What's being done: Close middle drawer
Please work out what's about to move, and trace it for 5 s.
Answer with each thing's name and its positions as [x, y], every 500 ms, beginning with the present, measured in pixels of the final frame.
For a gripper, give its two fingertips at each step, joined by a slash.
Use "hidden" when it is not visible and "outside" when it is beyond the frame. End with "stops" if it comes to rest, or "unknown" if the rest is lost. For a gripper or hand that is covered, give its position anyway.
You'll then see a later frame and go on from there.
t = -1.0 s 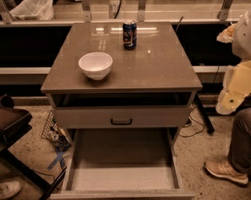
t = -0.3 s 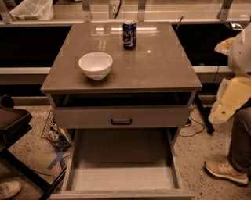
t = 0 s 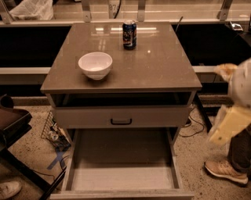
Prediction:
grey drawer with black handle: [122, 166] [122, 166] [122, 166] [122, 166] [122, 166] [122, 166] [122, 166] [122, 166] [122, 166] [122, 162] [122, 156]
robot gripper: [215, 70]/[211, 142] [203, 108]/[191, 177] [194, 126]/[174, 186] [191, 134]/[170, 188] [190, 144]/[171, 190] [190, 168]/[179, 195] outside outside outside [170, 196]/[170, 198] [168, 187]/[168, 192]

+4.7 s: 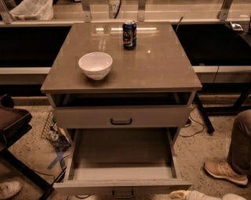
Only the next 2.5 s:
grey drawer with black handle: [122, 160] [122, 154] [122, 149] [122, 143] [122, 140] [122, 140]
robot gripper: [170, 194]/[170, 197] [166, 184]/[166, 189] [161, 175]/[161, 179] [156, 165]/[156, 168] [156, 159]/[156, 162] [157, 154]/[157, 157]

